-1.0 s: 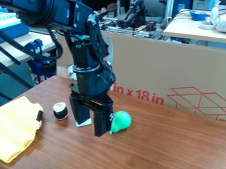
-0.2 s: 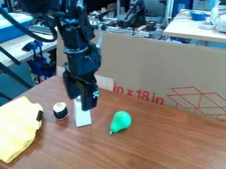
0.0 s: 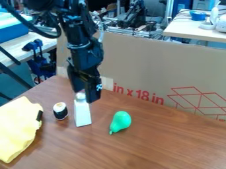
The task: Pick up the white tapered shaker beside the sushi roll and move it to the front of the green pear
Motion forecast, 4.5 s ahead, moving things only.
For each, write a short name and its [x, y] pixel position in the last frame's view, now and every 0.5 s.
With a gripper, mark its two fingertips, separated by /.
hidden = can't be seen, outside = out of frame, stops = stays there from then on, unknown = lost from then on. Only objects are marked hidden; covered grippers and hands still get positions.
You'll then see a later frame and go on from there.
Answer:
white tapered shaker: [82, 111] [82, 111] [82, 111] [82, 111] [82, 111] [80, 110] [83, 115] [106, 142] [132, 167] [139, 168]
black robot gripper: [79, 91]/[93, 102] [71, 92]/[85, 101] [65, 100]/[78, 107] [69, 99]/[80, 106] [73, 99]/[82, 104] [75, 97]/[82, 101] [77, 100]/[85, 105] [101, 125]/[110, 132] [128, 153]/[139, 162] [134, 156]/[147, 167]

